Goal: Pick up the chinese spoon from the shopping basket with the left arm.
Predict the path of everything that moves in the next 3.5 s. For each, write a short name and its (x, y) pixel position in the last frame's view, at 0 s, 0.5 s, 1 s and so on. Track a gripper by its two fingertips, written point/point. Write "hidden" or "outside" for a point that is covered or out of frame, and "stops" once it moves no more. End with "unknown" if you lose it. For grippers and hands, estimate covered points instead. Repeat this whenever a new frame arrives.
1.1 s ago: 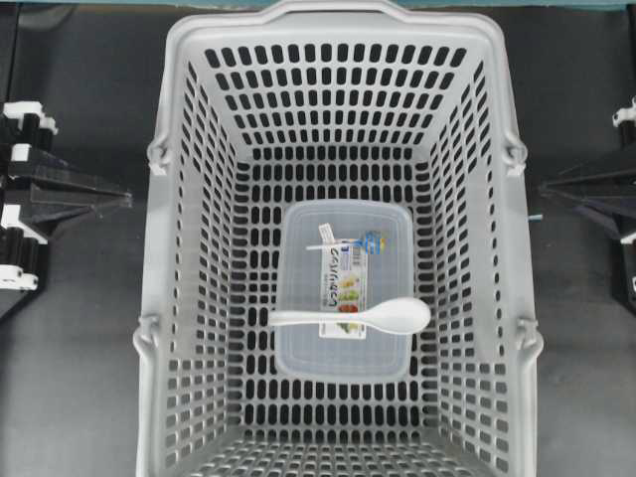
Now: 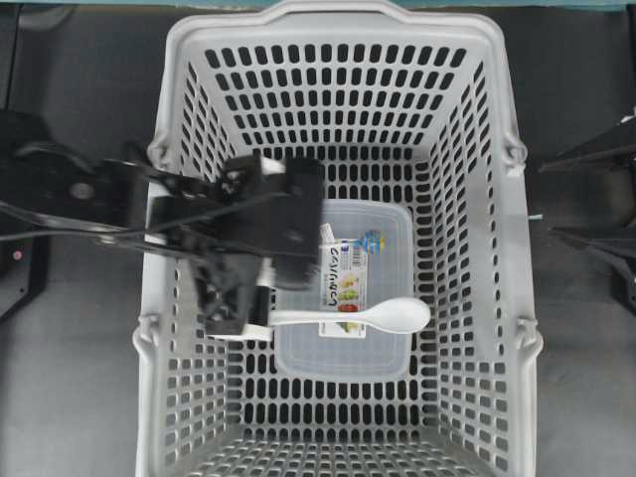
white chinese spoon: (356, 316) (356, 316) (356, 316) (357, 316) (378, 300) (379, 283) (382, 278) (378, 278)
robot's left gripper: (311, 268)/(310, 276) (345, 283)/(334, 355) (342, 290)/(333, 356) (341, 311)/(340, 326) (354, 292)/(353, 311) (349, 271)/(348, 290) (354, 270)/(353, 289) (348, 268)/(347, 288)

